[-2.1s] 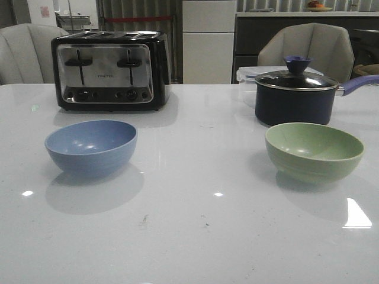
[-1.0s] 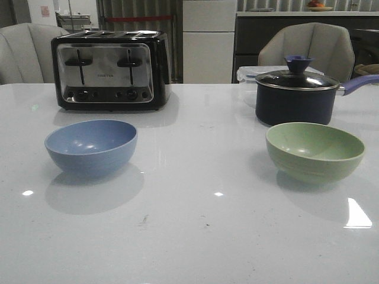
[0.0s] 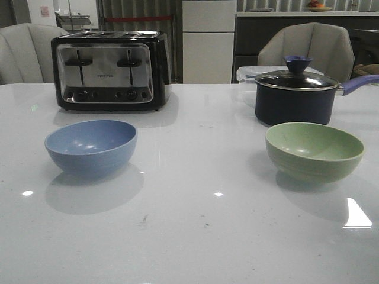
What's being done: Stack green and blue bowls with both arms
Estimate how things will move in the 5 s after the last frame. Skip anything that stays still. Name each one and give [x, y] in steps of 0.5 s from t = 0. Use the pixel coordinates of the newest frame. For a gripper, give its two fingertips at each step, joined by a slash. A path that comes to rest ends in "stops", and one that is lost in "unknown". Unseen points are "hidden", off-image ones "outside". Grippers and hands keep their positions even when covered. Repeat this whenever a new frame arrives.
green bowl: [314, 153] [314, 153] [314, 153] [316, 153] [290, 148] [228, 161] [192, 190] stops
robot's left gripper: outside outside outside outside outside outside outside outside outside outside [23, 122]/[62, 127]
robot's right gripper: outside outside [368, 118]/outside [336, 162]/[367, 165] [340, 145]/[353, 146] [237, 161]/[249, 160] [215, 181]/[238, 177] [245, 90]/[270, 86] outside outside outside

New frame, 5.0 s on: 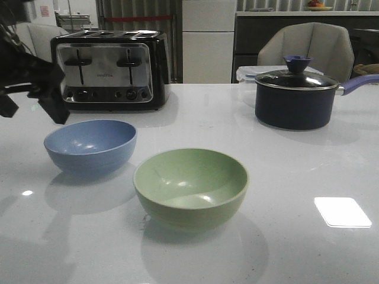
blue bowl: [91, 149] [93, 149] [105, 130] [131, 93] [187, 145] [190, 176] stops
robot's left gripper: [21, 121]/[60, 126] [53, 148]/[82, 150] [59, 142]/[67, 143] [99, 82]/[108, 83] [148, 130]/[156, 131] [152, 164]/[160, 165] [144, 148]/[168, 152] [64, 36]/[91, 40] outside outside outside

